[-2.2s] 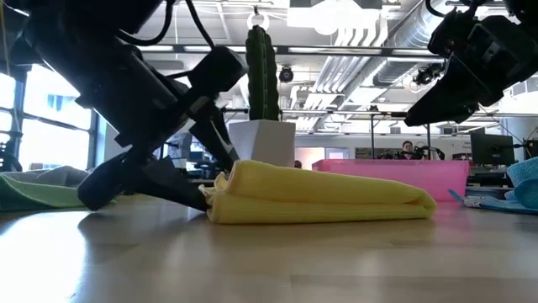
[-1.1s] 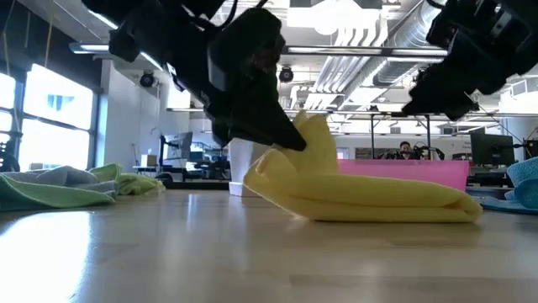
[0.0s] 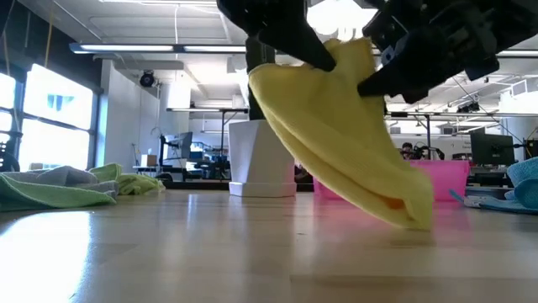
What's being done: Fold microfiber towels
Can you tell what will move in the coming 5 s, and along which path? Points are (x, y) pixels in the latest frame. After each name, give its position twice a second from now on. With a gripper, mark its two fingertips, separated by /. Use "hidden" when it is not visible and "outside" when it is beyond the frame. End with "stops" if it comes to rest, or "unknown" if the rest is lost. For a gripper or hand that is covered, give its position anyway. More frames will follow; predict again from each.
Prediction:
yellow microfiber towel: (345, 135) (346, 130) (353, 146) (392, 172) (392, 141) (399, 139) (400, 141) (398, 142) (396, 143) (394, 150) (392, 158)
robot's left gripper: (333, 61)/(333, 61) (323, 64)/(323, 64) (322, 60)/(322, 60) (297, 80)/(301, 79) (275, 93)/(281, 92) (258, 101)/(263, 101) (257, 101)/(261, 101) (253, 103)/(256, 104) (254, 102)/(257, 103) (254, 102)/(257, 103) (249, 108)/(252, 110)
robot's right gripper: (356, 92)/(335, 108) (365, 120)/(346, 133) (348, 138)/(347, 139) (384, 182)/(384, 182) (404, 137)/(404, 137) (390, 131)/(390, 131) (371, 125)/(371, 125) (381, 133)/(381, 133) (390, 138)/(390, 138) (364, 134)/(364, 134) (375, 150)/(375, 150)

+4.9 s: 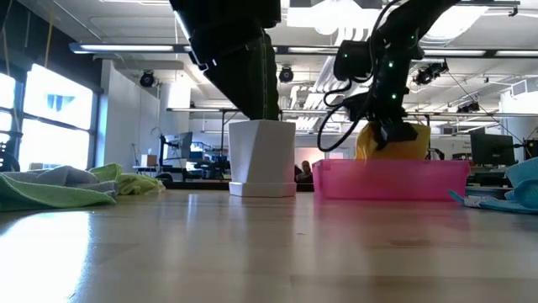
yellow microfiber towel: (393, 157) (389, 165) (399, 174) (395, 192) stops
green microfiber towel: (38, 195) (38, 195) (38, 195) (38, 195) (38, 195) (38, 195) (38, 195) (38, 195) (38, 195) (48, 171) (47, 136)
robot's left gripper: (249, 108)/(252, 110) (249, 109)/(252, 110) (249, 108)/(251, 110) (249, 109)/(251, 111) (158, 120)/(154, 123) outside outside outside outside outside outside
robot's right gripper: (377, 149)/(377, 149) (375, 164)/(375, 164) (393, 174)/(388, 172) (383, 138)/(380, 142) (370, 78)/(366, 87) outside/(358, 12) outside outside outside outside outside

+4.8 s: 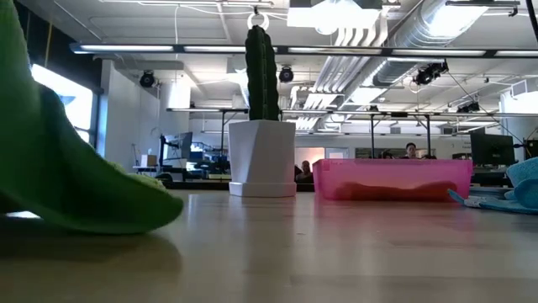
green microfiber towel: (55, 156) (35, 105) (61, 99) (49, 97) (67, 94) (121, 108) (163, 115) (182, 114) (191, 111) (191, 114) (178, 126)
robot's right gripper: outside outside (99, 25)/(103, 22) (192, 4)/outside outside outside outside (182, 22)/(192, 34) (197, 44)/(200, 50) (278, 105)/(263, 98) outside

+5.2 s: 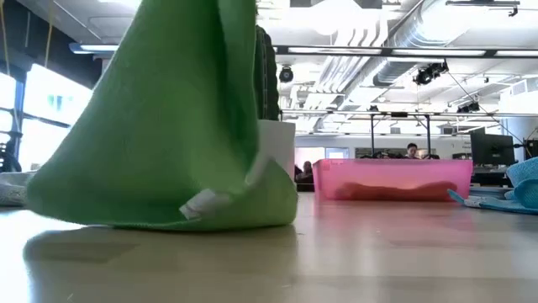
green microfiber towel: (172, 130) (181, 128) (210, 123) (237, 117) (262, 110) (281, 105) (276, 103) (272, 102) (269, 119) (266, 150) (263, 180)
robot's left gripper: outside outside outside outside outside outside outside outside outside (114, 83)/(114, 83) (167, 142)/(167, 142)
robot's right gripper: outside outside (263, 56)/(279, 67) (301, 74)/(302, 74) outside outside outside outside (507, 33)/(507, 33) (377, 114)/(377, 114) (347, 176)/(347, 176)

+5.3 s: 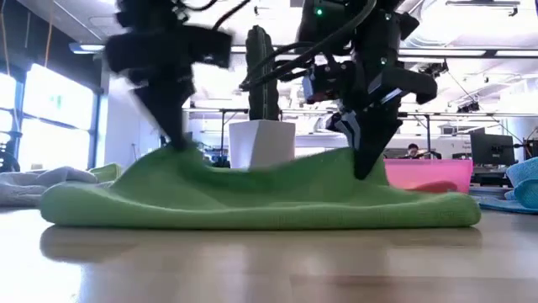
green microfiber towel: (261, 198) (252, 201) (243, 203) (240, 205) (240, 205) (240, 205) (244, 205) (265, 205) (275, 205) (276, 205) (270, 208)
robot's left gripper: (180, 145)/(180, 145) (166, 158)/(166, 158) (149, 153)/(147, 158) (124, 157)/(126, 161) (112, 156)/(115, 161) (107, 156)/(110, 160) (122, 151)/(111, 152) (159, 143)/(155, 145) (160, 128)/(157, 116) (130, 136)/(121, 124) (138, 140)/(129, 134)
robot's right gripper: (361, 178)/(361, 178) (343, 176)/(341, 176) (344, 160)/(337, 162) (338, 131)/(331, 139) (315, 116)/(318, 128) (292, 147)/(293, 152) (265, 166)/(275, 172) (335, 212)/(349, 209) (337, 185)/(337, 166) (221, 151)/(244, 160) (208, 211)/(235, 217)

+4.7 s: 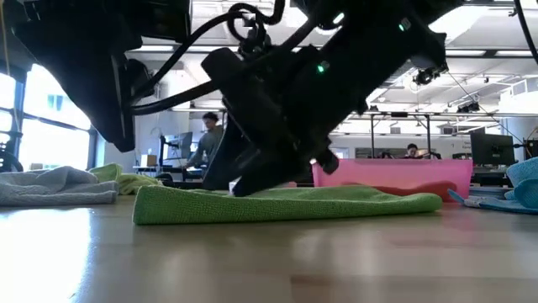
green microfiber towel: (276, 205) (267, 211) (285, 218) (290, 220) (293, 221) (345, 246) (366, 248) (387, 250) (384, 251) (376, 251) (370, 251)
robot's left gripper: (124, 141)/(113, 131) (153, 137)/(147, 133) (167, 133)/(164, 130) (157, 134)/(152, 130) (151, 134)/(147, 129) (150, 134)/(147, 128) (149, 129)/(138, 121) outside outside outside outside
robot's right gripper: (206, 184)/(233, 192) (221, 225)/(248, 232) (322, 211)/(328, 217) (196, 120)/(222, 140) (181, 193)/(214, 212) (292, 279)/(310, 292) outside/(445, 141) (396, 179)/(385, 172) (323, 193)/(333, 184) (235, 167)/(248, 167) (314, 180)/(323, 183)

